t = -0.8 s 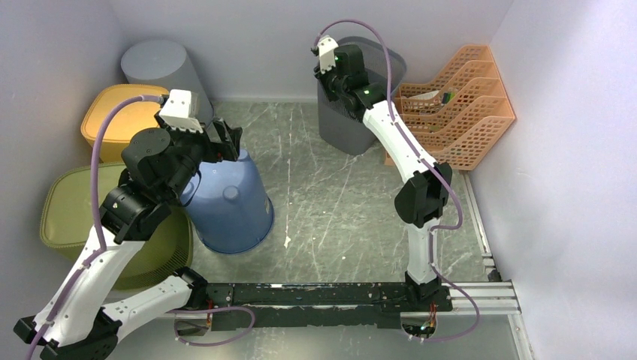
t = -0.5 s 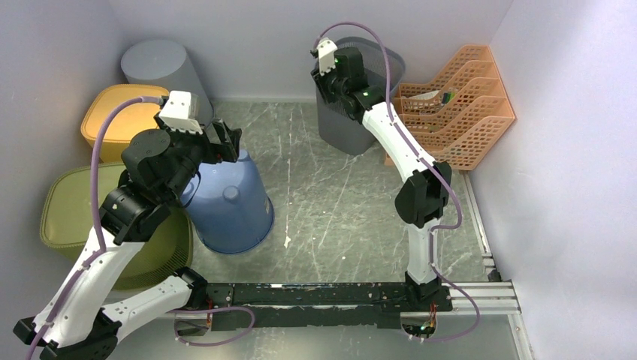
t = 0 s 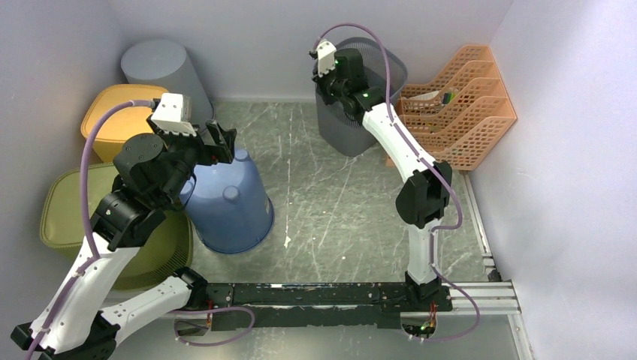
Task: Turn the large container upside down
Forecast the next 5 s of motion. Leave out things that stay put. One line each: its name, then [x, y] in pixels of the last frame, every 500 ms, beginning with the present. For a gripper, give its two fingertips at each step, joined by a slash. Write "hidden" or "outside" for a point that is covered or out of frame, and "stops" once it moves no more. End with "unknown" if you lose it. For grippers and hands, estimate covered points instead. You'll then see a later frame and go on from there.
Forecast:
large dark gray mesh bin: [356, 100] [308, 121] [301, 143] [322, 157] [332, 157] [322, 142] [311, 132] [322, 127] [331, 133] [331, 142] [329, 148]
robot's right gripper: [319, 90]/[320, 90] [319, 90]/[320, 90] [320, 128]/[321, 128] [367, 159]/[367, 159] [377, 159]/[377, 159] [365, 127]/[364, 127] [352, 109]/[352, 110] [373, 129]/[372, 129] [378, 146]/[378, 147] [380, 163]/[380, 164] [375, 172]/[374, 173]

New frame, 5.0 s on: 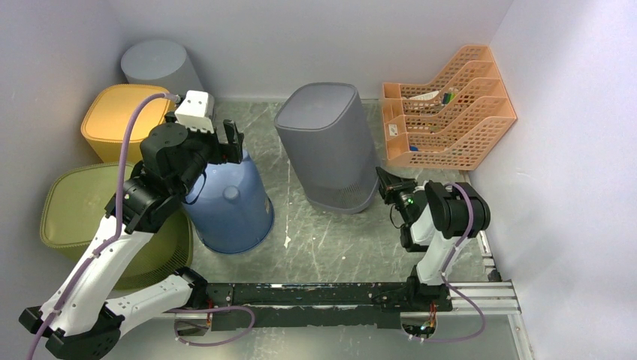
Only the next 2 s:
large dark gray mesh bin: [328, 148] [327, 165] [330, 169] stops
robot's left gripper: [207, 129]/[242, 134] [210, 129]/[245, 135] [212, 130]/[246, 135] [219, 131]/[252, 137] [225, 132]/[258, 138]
robot's right gripper: [376, 174]/[375, 175] [370, 187]/[370, 193] [383, 171]/[384, 179] [397, 132]/[418, 144] [382, 134]/[412, 138]

